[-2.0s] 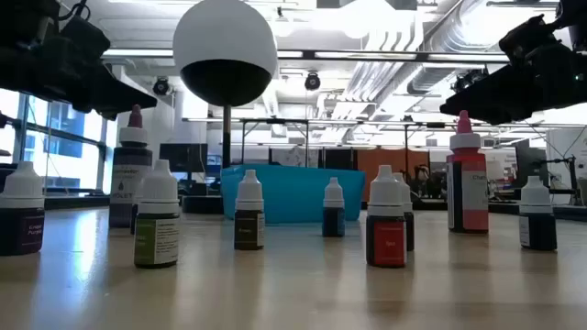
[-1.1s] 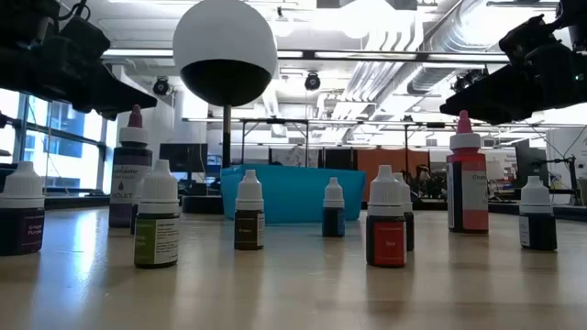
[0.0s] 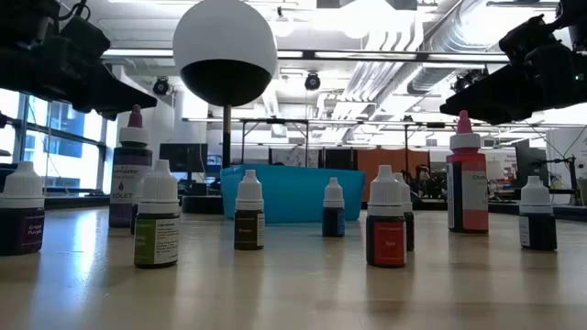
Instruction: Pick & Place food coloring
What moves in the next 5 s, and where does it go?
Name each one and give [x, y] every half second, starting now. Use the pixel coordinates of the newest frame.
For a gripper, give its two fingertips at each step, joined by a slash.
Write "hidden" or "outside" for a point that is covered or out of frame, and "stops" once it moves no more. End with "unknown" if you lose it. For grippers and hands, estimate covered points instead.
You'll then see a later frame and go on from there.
large red food coloring bottle: [467, 178] [467, 178] [467, 178] [467, 178] [467, 178] [467, 178] [467, 178] [460, 178] [392, 127] [316, 120] [308, 175]
robot's left gripper: [156, 105]/[156, 105] [156, 105]/[156, 105] [156, 87]/[156, 87] [155, 28]/[155, 27] [158, 33]/[149, 20] [192, 66]/[187, 56] [208, 59]/[203, 48] stops
robot's right gripper: [446, 103]/[440, 108] [446, 103]/[440, 108] [446, 103]/[440, 108] [447, 77]/[439, 86] [466, 46]/[448, 63] [467, 69]/[447, 86] [471, 103]/[444, 118] [459, 145]/[441, 151] [404, 102]/[394, 106] [301, 108]/[303, 110] [300, 157]/[304, 158]

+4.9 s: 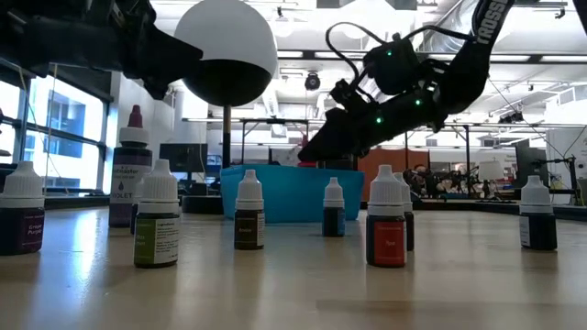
large red food coloring bottle: [306, 174] [314, 180] [319, 182] stops
large violet food coloring bottle: [131, 172] [131, 172] [131, 172] [131, 172] [131, 172] [131, 172] [158, 148] [243, 68] [278, 123] [297, 166] [294, 180]
robot's left gripper: [208, 63]/[204, 53] [208, 63]/[204, 52] [207, 65]/[203, 54] [187, 75]/[178, 62] [188, 96]/[173, 84] [158, 147]/[138, 138] [171, 138]/[166, 134] [266, 43]/[271, 34] [304, 127]/[313, 124] [299, 152]/[309, 151] [295, 155]/[307, 155]
robot's right gripper: [299, 156]/[303, 157] [306, 166]/[314, 165] [311, 115]/[318, 116] [351, 56]/[346, 65] [354, 40]/[351, 51] [354, 33]/[350, 46] [354, 33]/[350, 46] [365, 32]/[364, 40] [390, 52]/[389, 57] [392, 56]/[391, 61] [394, 55]/[391, 61]

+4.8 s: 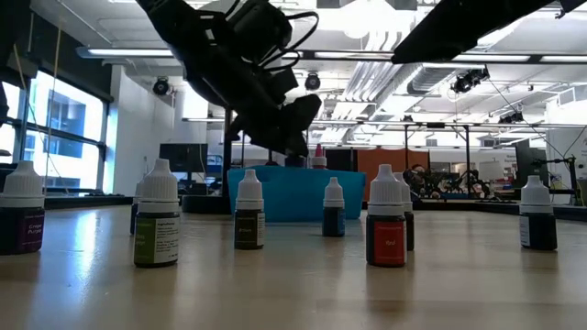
robot's left gripper: [297, 156]/[307, 156] [303, 147]/[317, 146] [346, 48]/[356, 44] outside outside [112, 65]/[109, 61] outside outside outside outside outside
robot's right gripper: [393, 54]/[391, 60] [394, 56]/[391, 62] [406, 69]/[396, 77] [370, 133]/[361, 131] [356, 101]/[348, 102] [348, 101]/[345, 100] [342, 71]/[336, 80] [363, 26]/[346, 48] outside/[335, 12] outside/[333, 6] outside/[333, 6]

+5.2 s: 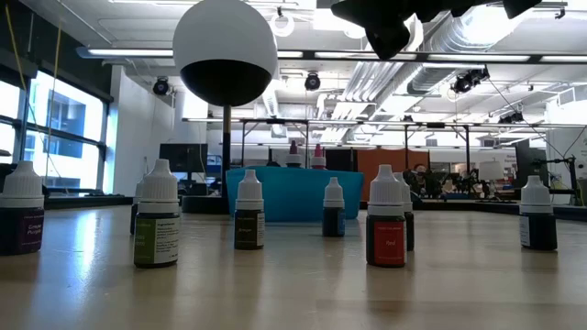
large violet food coloring bottle: [293, 181] [293, 181] [293, 181] [293, 181] [293, 181] [293, 181] [295, 181] [298, 181] [300, 181] [305, 182] [305, 182]
large blue food coloring bottle: hidden hidden hidden hidden [16, 48] [162, 53] [263, 82] [270, 123] [277, 165] [285, 178] [289, 180]
robot's left gripper: outside outside outside outside outside outside [284, 101]/[292, 98] [280, 143]/[289, 142] [278, 158]/[287, 159] [285, 165]/[297, 166] [295, 141]/[307, 142]
robot's right gripper: outside/[333, 6] outside/[333, 7] outside/[334, 9] outside/[334, 10] outside/[335, 12] outside/[337, 17] [374, 37]/[357, 59] [390, 66]/[371, 83] [390, 66]/[371, 84] stops

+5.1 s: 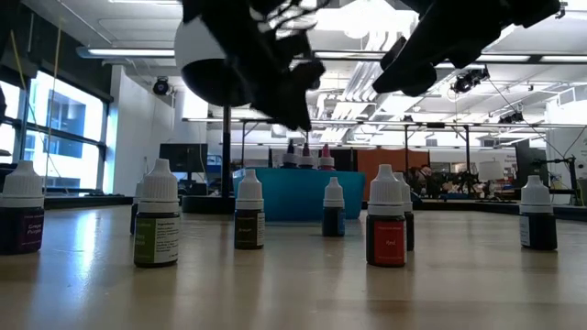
large black food coloring bottle: hidden hidden hidden hidden hidden [483, 75] [256, 119] [256, 148] [258, 159] [260, 174] [261, 180]
robot's left gripper: [299, 127]/[311, 128] outside outside outside outside outside outside outside outside outside outside
robot's right gripper: [396, 66]/[376, 85] outside/[492, 21] outside outside outside outside [243, 92]/[251, 96] [243, 126]/[254, 127] [244, 136]/[255, 138] [246, 140]/[253, 141] [239, 34]/[244, 37]

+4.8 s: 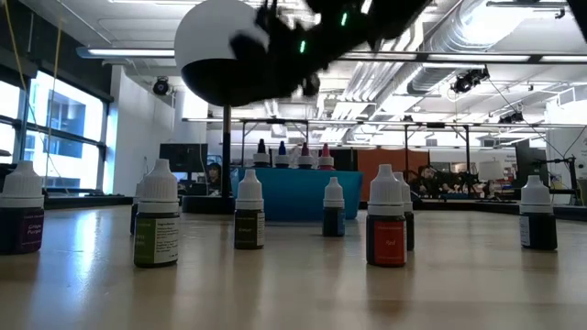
small dark bottle with white cap: [537, 215] [537, 215] [537, 215] [537, 215] [532, 214] [537, 214] [549, 216] stops
robot's left gripper: outside outside [114, 64]/[92, 35] [166, 59]/[147, 32] [189, 64]/[176, 38] [185, 60]/[169, 31] [183, 61]/[167, 33] [184, 60]/[168, 31] [184, 60]/[168, 31] [183, 61]/[167, 33] [181, 63]/[164, 34]
robot's right gripper: [231, 96]/[239, 98] outside outside [548, 61]/[516, 76] [540, 157]/[506, 161] [519, 154]/[489, 159] [504, 143]/[467, 154] [538, 220]/[490, 221] [524, 203]/[500, 207] [402, 81]/[399, 84] [513, 89]/[474, 106]

